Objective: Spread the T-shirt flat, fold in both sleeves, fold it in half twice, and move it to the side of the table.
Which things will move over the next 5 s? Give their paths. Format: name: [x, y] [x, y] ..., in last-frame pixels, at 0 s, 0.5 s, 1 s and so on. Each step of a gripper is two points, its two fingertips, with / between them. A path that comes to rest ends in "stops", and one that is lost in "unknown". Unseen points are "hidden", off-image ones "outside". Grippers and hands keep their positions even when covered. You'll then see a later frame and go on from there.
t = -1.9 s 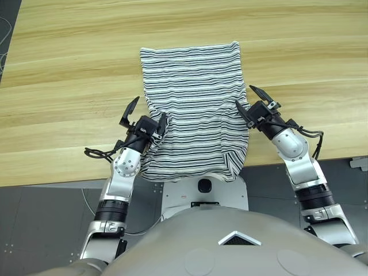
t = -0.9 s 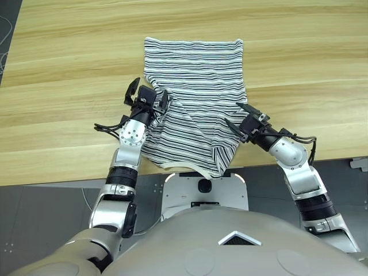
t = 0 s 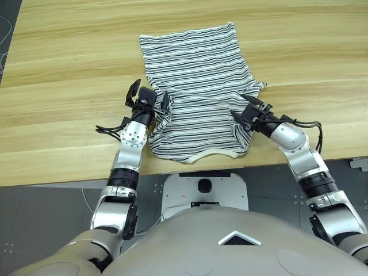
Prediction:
black and white striped T-shirt: [198, 95] [198, 102] [192, 102] [189, 102] stops
left gripper: [141, 79]/[166, 91] [147, 85]/[170, 103] [140, 72]/[169, 91] [122, 87]/[141, 116] [132, 124]/[132, 158] [148, 147]/[141, 177] [154, 156]/[146, 184] [159, 163]/[151, 190] [164, 166]/[155, 190] [166, 162]/[160, 183] [168, 159]/[165, 176]
right gripper: [240, 94]/[230, 110] [241, 79]/[227, 97] [241, 84]/[228, 102] [251, 116]/[246, 134] [249, 145]/[251, 168] [234, 153]/[238, 179] [226, 156]/[229, 177] [222, 161]/[224, 172] [220, 164]/[221, 169] stops

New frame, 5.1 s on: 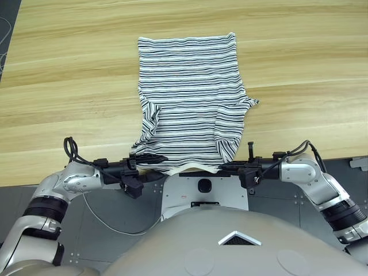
black and white striped T-shirt: [189, 104] [188, 105] [188, 105] [187, 105] [187, 104] [188, 104] [189, 99] [189, 86] [194, 77] stops
left gripper: [168, 159]/[166, 174] [155, 154]/[154, 169] [142, 149]/[142, 165] [136, 148]/[137, 161] [137, 149]/[137, 157] [148, 161]/[147, 165] [160, 145]/[160, 149] [150, 84]/[153, 88] [149, 61]/[152, 64] [145, 48]/[148, 51] [144, 51]/[147, 54]
right gripper: [218, 166]/[219, 170] [216, 167]/[216, 171] [215, 168]/[214, 173] [214, 167]/[213, 172] [213, 166]/[213, 170] [214, 163]/[215, 168] [226, 118]/[226, 123] [227, 48]/[223, 53] [233, 28]/[230, 32] [214, 24]/[211, 29] [223, 27]/[219, 30]

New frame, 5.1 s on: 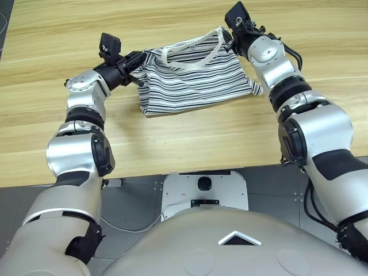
black and white striped T-shirt: [194, 74] [179, 68] [179, 69] [179, 69] [174, 69] [172, 68] [173, 68] [174, 74] [190, 94] stops
left gripper: [144, 52]/[147, 55] [131, 37]/[135, 40] [112, 51]/[127, 51] [72, 6]/[87, 6] [137, 60]/[145, 70] [139, 58]/[148, 75] [126, 57]/[131, 74] [140, 86]/[140, 101] [219, 124]/[214, 137] [203, 109]/[200, 124] [191, 101]/[188, 118]
right gripper: [227, 27]/[222, 30] [246, 23]/[230, 26] [248, 40]/[232, 44] [231, 31]/[217, 37] [200, 43]/[190, 56] [196, 46]/[186, 63] [205, 47]/[194, 63] [207, 45]/[195, 60] outside outside outside

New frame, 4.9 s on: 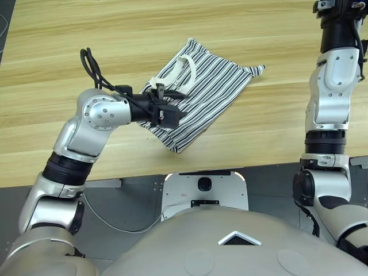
black and white striped T-shirt: [190, 94] [194, 91] [216, 89] [216, 89] [216, 89] [216, 89] [216, 89] [213, 88] stops
left gripper: [190, 97]/[188, 113] [194, 121]/[189, 135] [243, 108]/[243, 122] [211, 94]/[214, 108] [179, 81]/[186, 94] [193, 77]/[198, 94] [197, 92]/[199, 108] [187, 95]/[189, 110] [164, 69]/[168, 88] [162, 68]/[165, 86] [175, 88]/[176, 100]
right gripper: outside outside outside outside outside outside outside outside [274, 73]/[266, 91] [264, 83]/[258, 99] [248, 100]/[245, 113]

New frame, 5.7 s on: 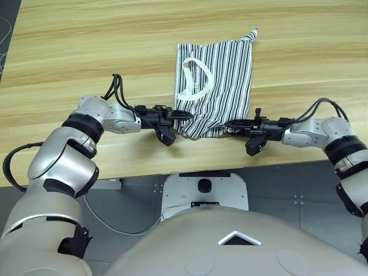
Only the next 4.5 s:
black and white striped T-shirt: [213, 89] [212, 95] [211, 101] [211, 101] [211, 92] [211, 85] [210, 85] [211, 84] [212, 83] [307, 67]
left gripper: [194, 116]/[190, 120] [186, 121]/[183, 127] [178, 125]/[175, 135] [174, 118]/[172, 129] [177, 93]/[177, 103] [176, 67]/[180, 76] [144, 38]/[157, 42] [76, 15]/[89, 10] [85, 21]/[97, 16] [75, 18]/[89, 13]
right gripper: [224, 124]/[227, 132] [232, 127]/[231, 135] [239, 130]/[235, 138] [242, 119]/[236, 126] [239, 87]/[232, 92] [241, 57]/[232, 61] [250, 40]/[236, 53] [217, 47]/[201, 77] [223, 62]/[204, 83] [335, 44]/[302, 67]

